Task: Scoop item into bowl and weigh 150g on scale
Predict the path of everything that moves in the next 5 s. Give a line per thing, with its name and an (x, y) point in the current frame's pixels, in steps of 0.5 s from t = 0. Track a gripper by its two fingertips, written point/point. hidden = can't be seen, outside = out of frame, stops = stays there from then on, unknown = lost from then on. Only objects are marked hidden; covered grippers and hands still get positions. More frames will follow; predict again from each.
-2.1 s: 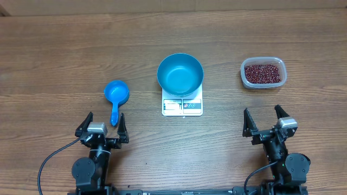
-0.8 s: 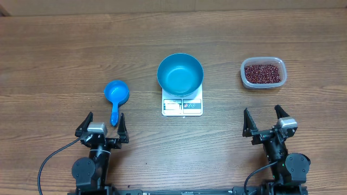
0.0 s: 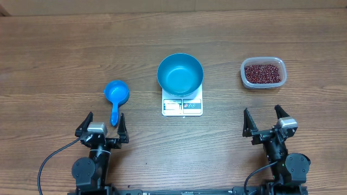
robot's left gripper: (93, 113)/(122, 114) (93, 113)/(122, 114) (93, 113)/(122, 114) (93, 115)/(122, 115) (94, 93)/(122, 95) (82, 92)/(108, 96) (80, 94)/(105, 97) (86, 86)/(111, 90) (91, 86)/(115, 90) (94, 91)/(116, 95) (95, 92)/(117, 96)

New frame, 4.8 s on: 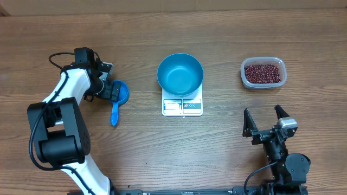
blue plastic scoop: (116, 97) (116, 98) (116, 98) (115, 98) (114, 98) (112, 92) (108, 77) (105, 62) (111, 61) (125, 59) (152, 60)
robot's left gripper: (95, 92)/(118, 95) (94, 92)/(117, 96) (96, 93)/(115, 95) (101, 93)/(111, 95) (106, 93)/(106, 93) (106, 93)/(107, 93) (102, 79)/(102, 79) (94, 62)/(94, 61) (101, 64)/(101, 64) (111, 60)/(111, 60) (138, 64)/(138, 64)

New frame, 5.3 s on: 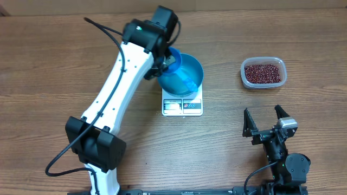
blue plastic scoop: (175, 66) (183, 68) (185, 69) (185, 68) (185, 68) (185, 68) (187, 67) (188, 66) (189, 65) (192, 66) (195, 67)
robot's left gripper: (157, 69)/(157, 69) (167, 74)/(167, 74) (169, 77)/(169, 77) (169, 77)/(169, 77) (169, 77)/(169, 77) (169, 77)/(169, 77) (170, 76)/(170, 76) (176, 77)/(176, 77) (178, 78)/(178, 78) (181, 80)/(182, 79) (182, 80)/(183, 79)
robot's right gripper: (246, 111)/(275, 106) (246, 111)/(275, 106) (248, 109)/(277, 104) (259, 106)/(282, 107) (238, 76)/(256, 76) (226, 62)/(229, 75) (203, 69)/(210, 81) (201, 68)/(208, 78) (204, 64)/(210, 74) (205, 66)/(209, 73) (207, 68)/(208, 70)

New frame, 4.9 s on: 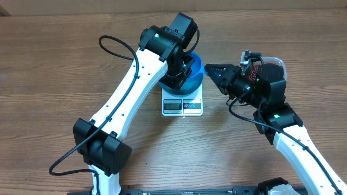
blue plastic scoop: (195, 67) (196, 68) (196, 69) (196, 70) (197, 72) (198, 74) (208, 71) (226, 67) (268, 74) (290, 81) (291, 83)
robot's left gripper: (182, 80)/(183, 80) (181, 85)/(186, 76) (175, 91)/(191, 66) (148, 75)/(173, 57) (135, 65)/(164, 69) (132, 62)/(161, 70) (135, 61)/(163, 79) (143, 61)/(168, 82) (145, 61)/(170, 81) (169, 75)/(169, 75) (162, 100)/(162, 100)
robot's right gripper: (206, 67)/(209, 71) (208, 69)/(208, 69) (208, 70)/(208, 70) (208, 70)/(208, 70) (209, 71)/(209, 71) (209, 73)/(209, 73) (216, 70)/(216, 70) (236, 68)/(236, 68) (273, 66)/(273, 66) (296, 78)/(296, 78) (296, 80)/(296, 80)

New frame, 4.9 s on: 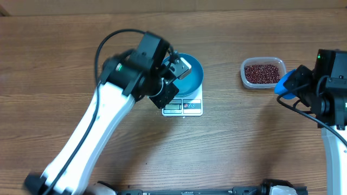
robot's left gripper: (170, 92)/(170, 92) (158, 110)/(158, 110) (182, 105)/(182, 105) (197, 112)/(197, 112) (196, 118)/(196, 118) (192, 119)/(192, 119) (192, 112)/(192, 112) (189, 108)/(189, 108) (188, 108)/(188, 108) (185, 106)/(186, 106) (185, 105)/(185, 105)

